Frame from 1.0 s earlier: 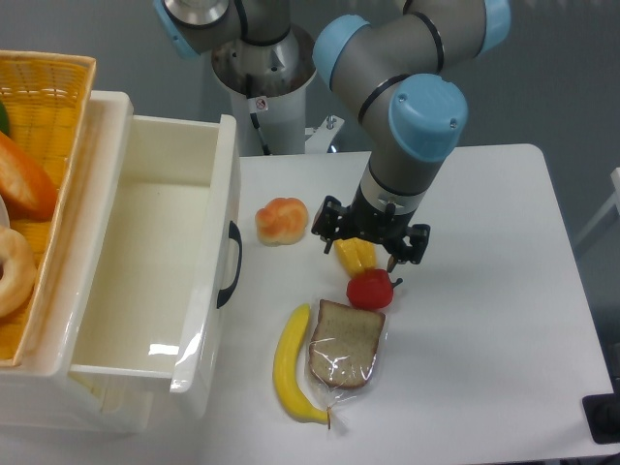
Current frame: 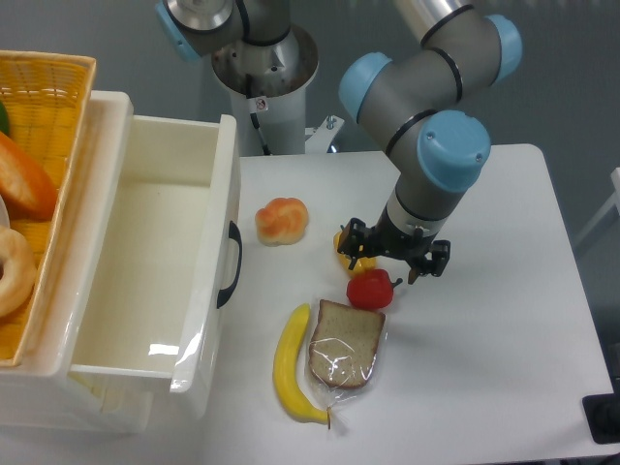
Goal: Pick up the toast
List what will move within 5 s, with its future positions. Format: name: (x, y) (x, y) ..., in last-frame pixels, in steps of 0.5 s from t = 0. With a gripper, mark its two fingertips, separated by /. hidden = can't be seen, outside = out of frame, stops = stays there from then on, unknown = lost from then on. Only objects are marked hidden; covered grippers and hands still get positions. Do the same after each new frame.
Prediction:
gripper: (406, 280)/(352, 266) (419, 277)/(368, 270) (425, 306)/(374, 299) (410, 327)/(360, 318) (401, 340)/(351, 328) (400, 344)/(352, 331) (391, 351)/(343, 337) (387, 351)/(340, 337) (381, 351)/(340, 339) (373, 351)/(345, 342) (364, 347)/(357, 345)

